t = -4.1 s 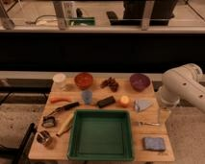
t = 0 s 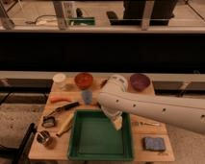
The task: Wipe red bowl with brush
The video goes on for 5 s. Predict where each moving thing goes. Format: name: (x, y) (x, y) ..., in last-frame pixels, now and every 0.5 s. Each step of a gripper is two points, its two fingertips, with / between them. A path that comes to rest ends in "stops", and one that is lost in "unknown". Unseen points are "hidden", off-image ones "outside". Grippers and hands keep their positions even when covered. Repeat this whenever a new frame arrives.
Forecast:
robot's right gripper: (118, 127)/(102, 108) (114, 126)/(98, 108) (97, 120)/(81, 103) (86, 115)/(70, 100) (80, 116)/(64, 100) (73, 115)/(57, 100) (72, 115)/(57, 100) (68, 115)/(52, 100) (65, 115)/(50, 100) (64, 113)/(49, 98) (64, 111)/(49, 97)

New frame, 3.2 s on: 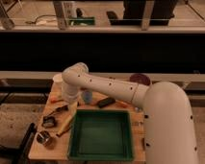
robot's right gripper: (72, 115)/(56, 100) (67, 115)/(51, 100) (65, 114)/(49, 99) (64, 111)/(49, 97) (65, 112)/(50, 98) (65, 113)/(50, 100) (66, 113)/(52, 100) (65, 114)/(51, 101) (65, 115)/(51, 102) (65, 112)/(55, 102) (67, 112)/(57, 102)

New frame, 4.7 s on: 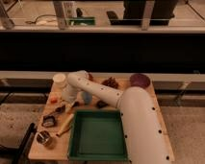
black-handled dish brush: (59, 112) (58, 112) (58, 112) (58, 113) (60, 115) (59, 114) (58, 111) (60, 105) (64, 99) (69, 93) (73, 87)
robot's right gripper: (66, 112)/(56, 102) (67, 112)/(57, 102) (67, 112)/(58, 104) (65, 111)/(60, 106) (62, 110)/(61, 109) (61, 107)/(60, 107) (61, 103)/(60, 102) (64, 96)/(63, 95) (66, 88)/(66, 87) (78, 77)/(76, 74) (79, 78)/(79, 77)

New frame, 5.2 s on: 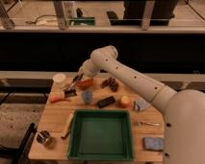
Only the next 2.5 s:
black-handled dish brush: (74, 85) (77, 84) (78, 84) (79, 84) (79, 81) (81, 79)
robot's right gripper: (80, 76)/(80, 75) (83, 76)/(82, 75) (83, 76)/(83, 75) (85, 76)/(84, 75) (85, 73)/(85, 72) (89, 72)/(89, 71)

